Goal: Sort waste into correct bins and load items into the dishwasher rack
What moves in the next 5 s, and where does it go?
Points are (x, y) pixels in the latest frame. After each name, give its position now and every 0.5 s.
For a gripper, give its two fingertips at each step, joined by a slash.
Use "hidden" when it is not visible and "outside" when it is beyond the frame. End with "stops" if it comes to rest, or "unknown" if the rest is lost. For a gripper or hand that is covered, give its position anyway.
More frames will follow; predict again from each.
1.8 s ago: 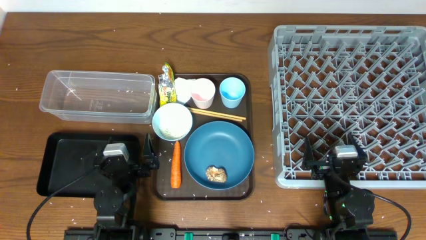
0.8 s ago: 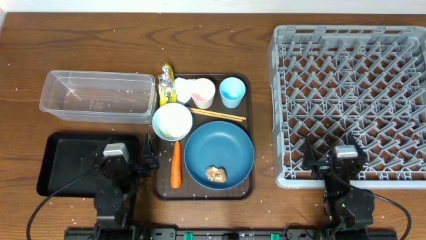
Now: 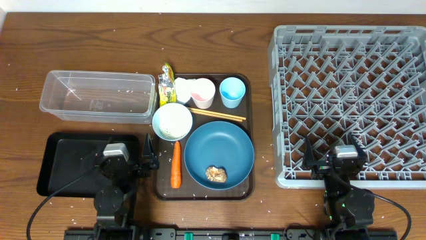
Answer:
robot's left gripper: (114, 138)/(148, 135) (114, 138)/(148, 135) (114, 138)/(148, 135) (114, 138)/(148, 135) (114, 138)/(148, 135) (114, 138)/(148, 135) (115, 138)/(149, 136) (123, 132)/(158, 135) (124, 121)/(159, 121) (147, 100)/(178, 101) (173, 84)/(199, 86)
robot's right gripper: (307, 137)/(345, 134) (307, 137)/(345, 134) (306, 137)/(345, 134) (306, 137)/(345, 134) (307, 137)/(345, 134) (307, 137)/(345, 134) (304, 138)/(342, 134) (298, 142)/(332, 135) (298, 133)/(333, 133) (286, 119)/(315, 120) (285, 128)/(316, 130)

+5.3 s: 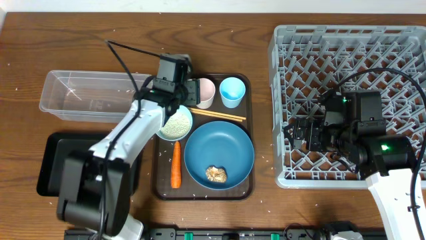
pink cup: (203, 93) (200, 93) (212, 103) (224, 112) (233, 120) (232, 122) (247, 118) (299, 110) (380, 120) (393, 136) (395, 140)
robot's left gripper: (181, 88)/(198, 89) (190, 92)/(191, 92) (192, 89)/(192, 89) (224, 104)/(225, 105) (227, 109)/(227, 109) (227, 110)/(228, 110) (226, 103)/(229, 117) (210, 91)/(214, 104) stops
robot's right gripper: (285, 130)/(316, 133) (285, 131)/(316, 133) (282, 121)/(312, 121) (254, 130)/(262, 109) (245, 140)/(246, 113) (242, 142)/(244, 115) (239, 132)/(243, 115) (307, 120)/(324, 120) (383, 129)/(400, 143) (396, 129)/(404, 147) (397, 134)/(402, 156)

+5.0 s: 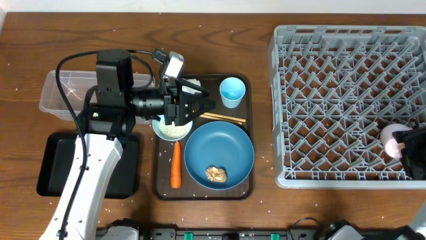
light blue cup: (232, 92) (232, 92) (232, 92) (230, 95) (226, 101) (225, 105) (232, 107) (238, 109) (237, 107) (235, 99) (235, 99)
robot's left gripper: (209, 92)/(214, 104) (205, 94)/(213, 103) (204, 91)/(223, 98) (207, 88)/(225, 92) (208, 95)/(218, 97) (211, 94)/(221, 96) (213, 97)/(224, 99) (219, 101)/(229, 105) (223, 95)/(234, 100) (217, 95)/(230, 100) (217, 93)/(230, 98)
robot's right gripper: (397, 134)/(402, 156) (394, 110)/(398, 136) (338, 110)/(355, 125) (326, 121)/(348, 136) (327, 121)/(349, 137) (327, 121)/(349, 137) (327, 122)/(351, 138) (327, 122)/(351, 138) (327, 122)/(352, 138) (327, 124)/(352, 141) (326, 126)/(351, 143)

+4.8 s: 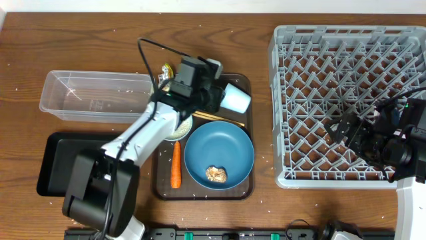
light blue cup: (235, 99) (235, 99) (237, 103) (238, 105) (234, 104) (230, 103) (224, 93) (216, 85) (214, 81) (216, 81) (218, 81)
robot's left gripper: (212, 90)/(225, 95) (221, 97)/(233, 103) (234, 102)/(239, 105) (239, 109)/(242, 111) (238, 107)/(239, 107) (220, 100)/(228, 102) (214, 97)/(228, 95) (220, 97)/(226, 96) (224, 93)/(225, 93) (216, 88)/(226, 87) (214, 78)/(224, 77)
robot's right gripper: (326, 125)/(351, 142) (326, 126)/(351, 143) (326, 128)/(351, 144) (326, 128)/(352, 144) (322, 129)/(349, 140) (316, 128)/(341, 135) (316, 129)/(341, 137) (316, 130)/(341, 138) stops

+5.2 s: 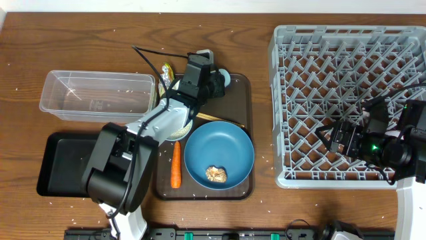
light blue cup: (218, 81) (214, 79) (220, 92) (251, 106) (259, 119) (261, 116) (264, 114) (361, 113) (384, 117) (406, 122) (410, 123)
robot's left gripper: (214, 78)/(224, 77) (222, 80)/(222, 79) (226, 94)/(227, 94) (252, 112)/(252, 112) (253, 125)/(253, 126) (253, 127)/(253, 128) (247, 104)/(247, 133) (234, 95)/(237, 121) (230, 95)/(238, 117) stops
robot's right gripper: (318, 131)/(345, 139) (317, 131)/(344, 139) (318, 131)/(344, 139) (290, 137)/(305, 122) (275, 140)/(285, 111) (263, 138)/(267, 116) (269, 125)/(279, 113) (363, 121)/(378, 133) (423, 131)/outside (418, 115)/(417, 140) (425, 95)/(423, 118)

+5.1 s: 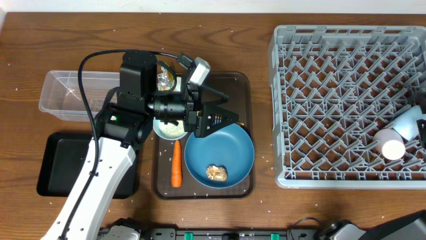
crumpled white napkin: (186, 88) (186, 88) (186, 88) (186, 88) (186, 88) hidden hidden hidden hidden hidden (121, 104)
robot's left gripper: (229, 97)/(237, 117) (203, 102)/(224, 109) (167, 115)/(192, 117) (173, 106)/(196, 109) (180, 88)/(205, 92) (185, 85)/(205, 89) (191, 89)/(198, 90) (189, 82)/(189, 83) (134, 87)/(136, 87) (134, 76)/(160, 71) (168, 73)/(191, 77)
robot's right gripper: (421, 95)/(420, 118) (354, 101)/(364, 117) (300, 118)/(320, 122) (290, 124)/(313, 125) (283, 127)/(307, 125) (283, 128)/(307, 127) (282, 130)/(305, 129) stops

